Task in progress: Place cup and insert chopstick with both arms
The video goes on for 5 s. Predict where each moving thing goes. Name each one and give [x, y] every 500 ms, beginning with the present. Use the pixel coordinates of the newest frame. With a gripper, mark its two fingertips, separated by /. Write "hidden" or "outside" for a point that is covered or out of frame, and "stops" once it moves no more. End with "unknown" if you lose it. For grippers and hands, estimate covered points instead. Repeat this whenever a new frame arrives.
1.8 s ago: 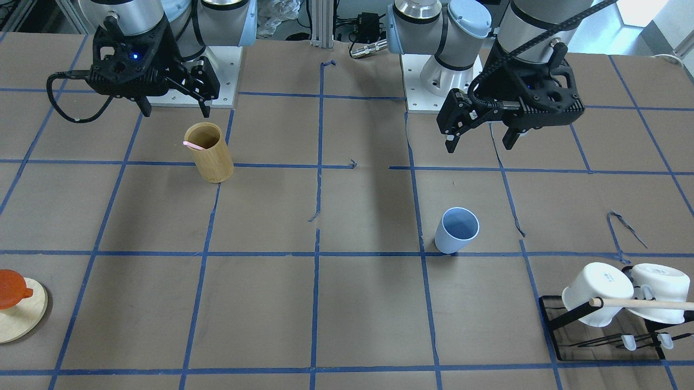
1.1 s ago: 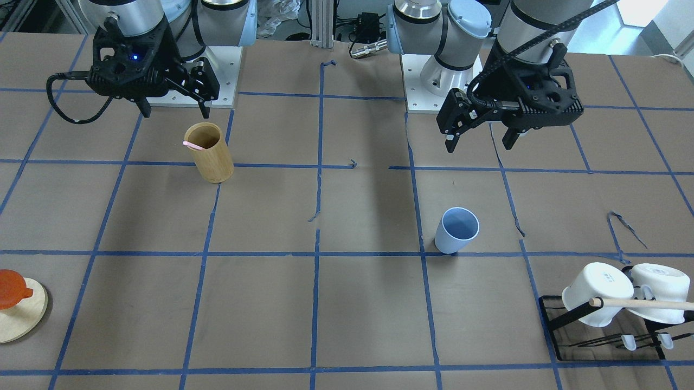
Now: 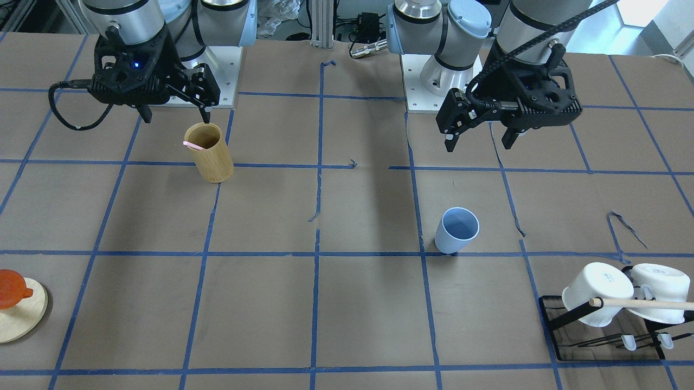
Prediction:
light blue cup: [457, 231] [457, 231] [457, 231] [457, 231] [455, 231] [430, 233] [404, 236] [379, 238] [338, 250] [321, 248] [318, 246]
robot's left gripper: [502, 146]/[450, 149] [501, 146]/[450, 149] [493, 154]/[445, 157] [473, 196]/[430, 198] [461, 221]/[422, 221] [447, 232]/[430, 232] [433, 239]/[430, 240] [366, 237]/[364, 237] [319, 253]/[317, 253] [315, 245]/[303, 245] [356, 233]/[312, 232]
robot's right gripper: [205, 121]/[151, 120] [208, 124]/[155, 123] [212, 138]/[162, 141] [210, 143]/[161, 149] [206, 147]/[162, 152] [195, 150]/[170, 153] [197, 149]/[177, 151] [198, 150]/[182, 152] [194, 151]/[190, 151] [196, 148]/[192, 148] [186, 140]/[182, 140]

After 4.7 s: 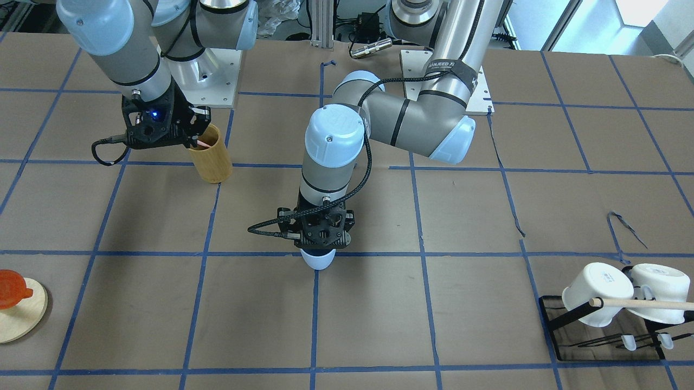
pink chopstick: [205, 147] [196, 141] [212, 149] [245, 165] [277, 182] [301, 196] [312, 205] [308, 207] [306, 211] [301, 222] [299, 225]
robot's left gripper: [322, 243]/[299, 242] [378, 223]/[331, 222] [446, 171]/[398, 174] [475, 154]/[426, 158] [480, 125]/[431, 130] [480, 134]/[429, 132] stops
robot's right gripper: [194, 145]/[190, 145] [182, 136]/[177, 137] [169, 130]/[164, 131] [185, 163]/[180, 164] [261, 174]/[256, 175] [305, 185]/[300, 185] [309, 194]/[304, 195] [305, 196]/[299, 197] [306, 197]/[300, 198] [324, 189]/[277, 194] [316, 166]/[261, 170]

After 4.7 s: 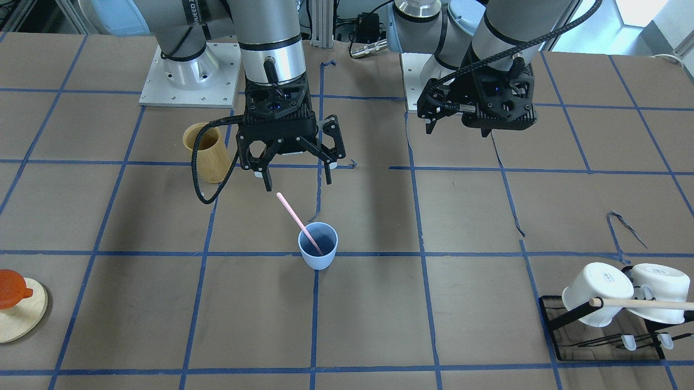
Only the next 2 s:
robot's right gripper: [325, 184]/[272, 190] [310, 151]/[255, 154] [265, 124]/[209, 122] [203, 119]/[146, 114] [193, 119]/[136, 115]

